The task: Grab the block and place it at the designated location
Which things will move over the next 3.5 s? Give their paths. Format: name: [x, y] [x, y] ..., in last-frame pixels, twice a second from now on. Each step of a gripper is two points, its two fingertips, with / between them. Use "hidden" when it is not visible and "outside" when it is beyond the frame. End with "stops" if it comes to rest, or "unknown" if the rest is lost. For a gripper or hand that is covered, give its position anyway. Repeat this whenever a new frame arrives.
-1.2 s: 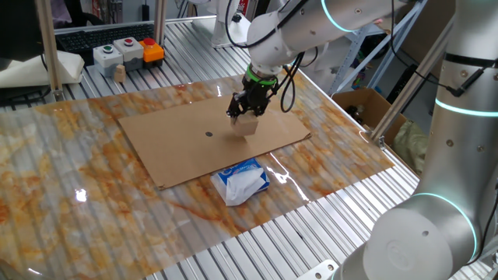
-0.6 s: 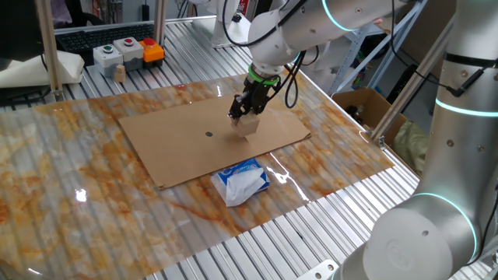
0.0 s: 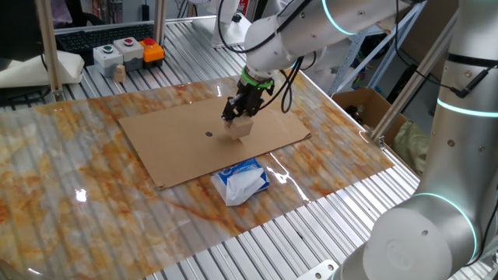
wooden block: [239, 127] [231, 128] [225, 132] stops
gripper: [226, 125]/[241, 122] [219, 127]/[234, 124] [212, 131]/[229, 128] [211, 131]/[227, 129] [211, 131]/[228, 130] [209, 131]/[230, 129] [216, 120]/[240, 120] [242, 107]/[267, 109]

